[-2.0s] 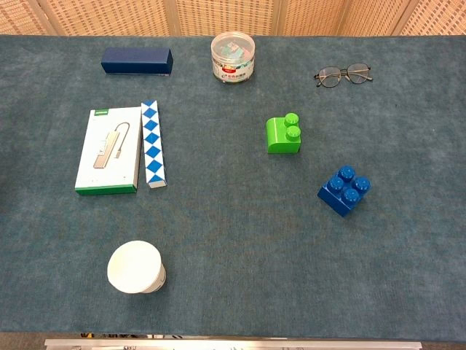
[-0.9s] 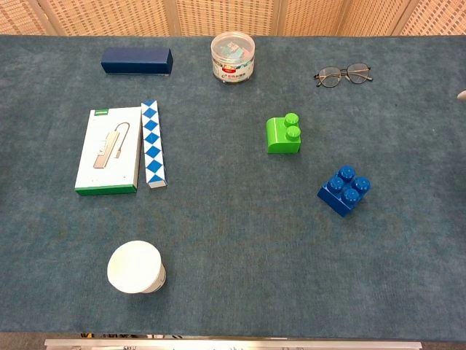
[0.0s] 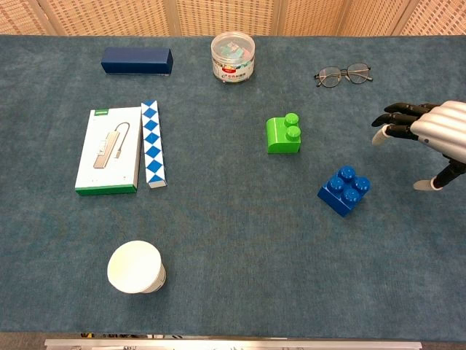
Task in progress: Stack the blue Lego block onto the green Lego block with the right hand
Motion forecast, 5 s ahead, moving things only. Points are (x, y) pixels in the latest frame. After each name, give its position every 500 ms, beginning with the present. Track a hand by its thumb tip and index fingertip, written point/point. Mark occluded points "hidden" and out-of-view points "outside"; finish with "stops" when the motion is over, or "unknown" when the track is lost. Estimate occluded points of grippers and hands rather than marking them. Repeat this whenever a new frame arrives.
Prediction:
blue Lego block: (344, 190) (344, 190) (344, 190) (345, 191) (345, 191) (344, 178) (341, 140) (334, 118) (326, 115) (315, 113) (309, 108)
right robot hand: (416, 186)/(374, 142) (389, 190)/(342, 147) (368, 198)/(320, 157) (365, 202)/(320, 164) (363, 203)/(331, 175) (362, 190)/(331, 161) (357, 156)/(331, 121) (346, 137)/(329, 97) (333, 133)/(324, 92) (322, 132)/(315, 90) (316, 127)/(310, 87)

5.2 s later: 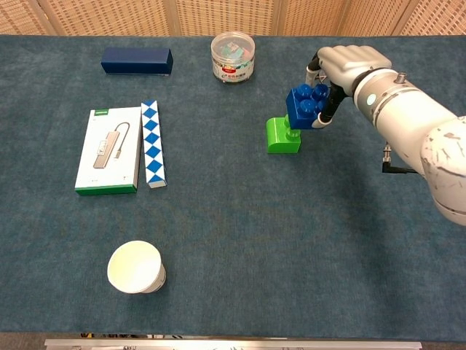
blue Lego block: (307, 106) (307, 109) (306, 113) (307, 115) (306, 116) (305, 118) (305, 119) stops
right robot hand: (315, 125)/(309, 86) (313, 127)/(307, 89) (312, 130)/(308, 93) (312, 132)/(309, 94) (311, 133)/(308, 96) (310, 134)/(306, 98) (310, 135)/(306, 99) (312, 137)/(308, 101) (311, 138)/(306, 103) (311, 138)/(302, 96) (314, 135)/(298, 76)

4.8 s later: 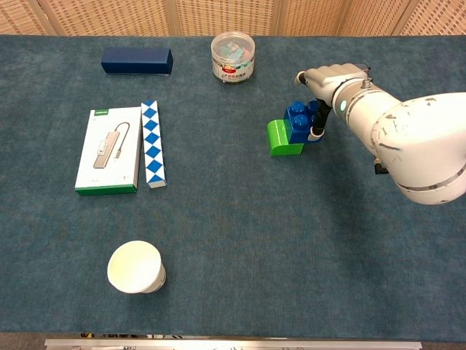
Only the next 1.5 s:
right robot hand: (310, 138)/(297, 82) (322, 129)/(301, 64) (391, 137)/(366, 67) (453, 152)/(435, 80)

